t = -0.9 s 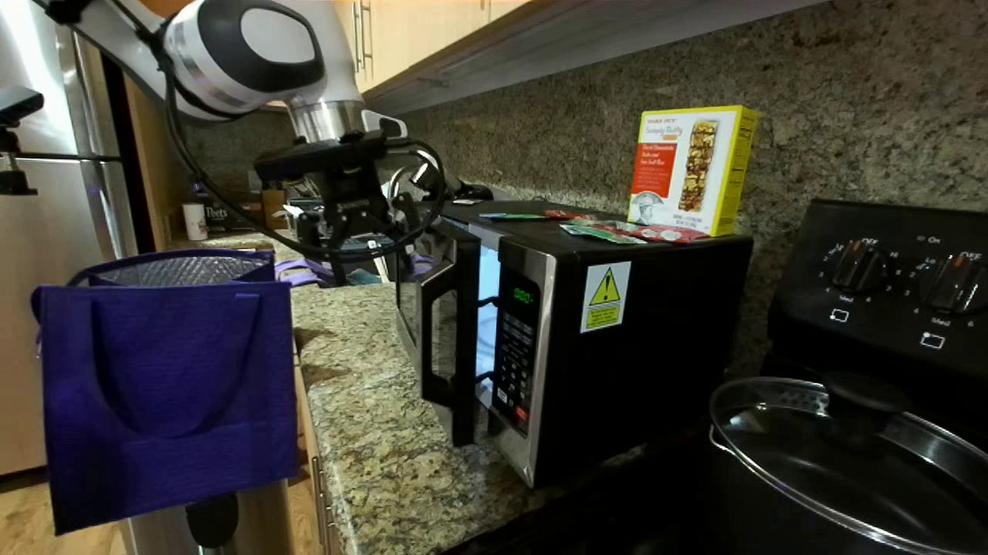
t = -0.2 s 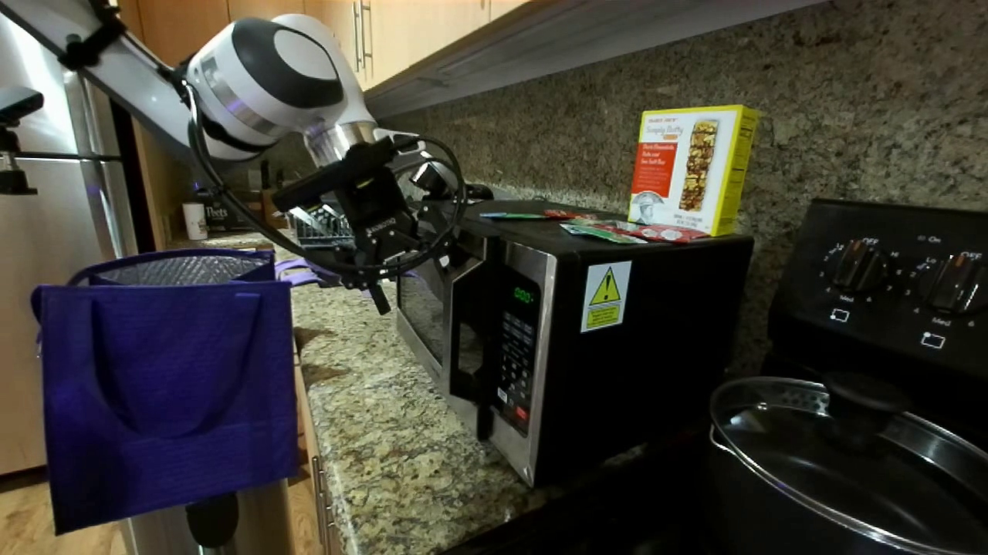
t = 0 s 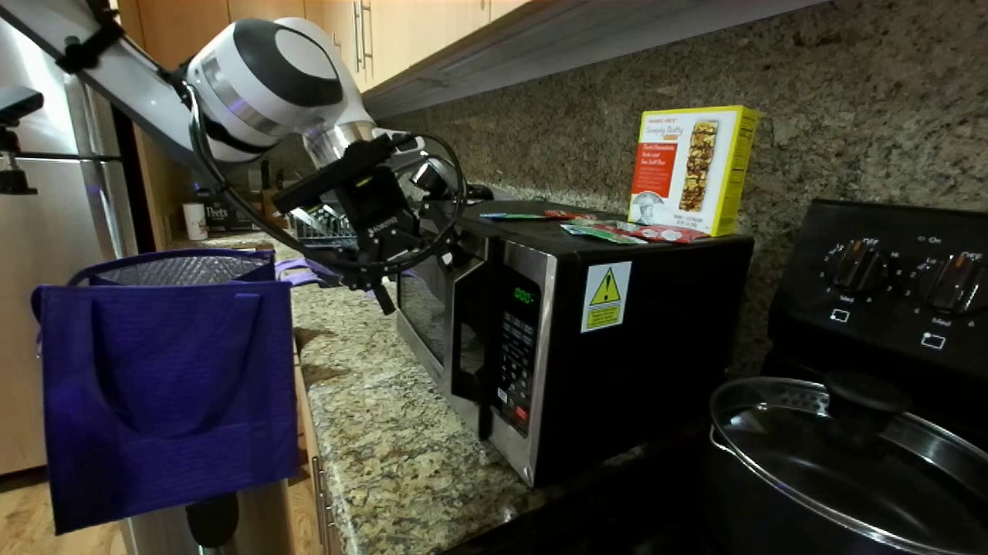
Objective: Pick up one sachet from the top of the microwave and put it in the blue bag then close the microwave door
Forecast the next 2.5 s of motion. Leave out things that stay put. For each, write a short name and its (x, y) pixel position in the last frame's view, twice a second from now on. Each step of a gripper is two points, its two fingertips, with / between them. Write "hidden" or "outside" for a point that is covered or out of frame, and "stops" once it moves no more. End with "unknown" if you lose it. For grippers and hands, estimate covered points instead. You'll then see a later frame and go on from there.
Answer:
gripper: (453, 285)/(396, 312) (473, 269)/(419, 302) (431, 278)/(371, 299) (306, 219)/(239, 230) (237, 201)/(179, 198) (240, 212)/(186, 204)

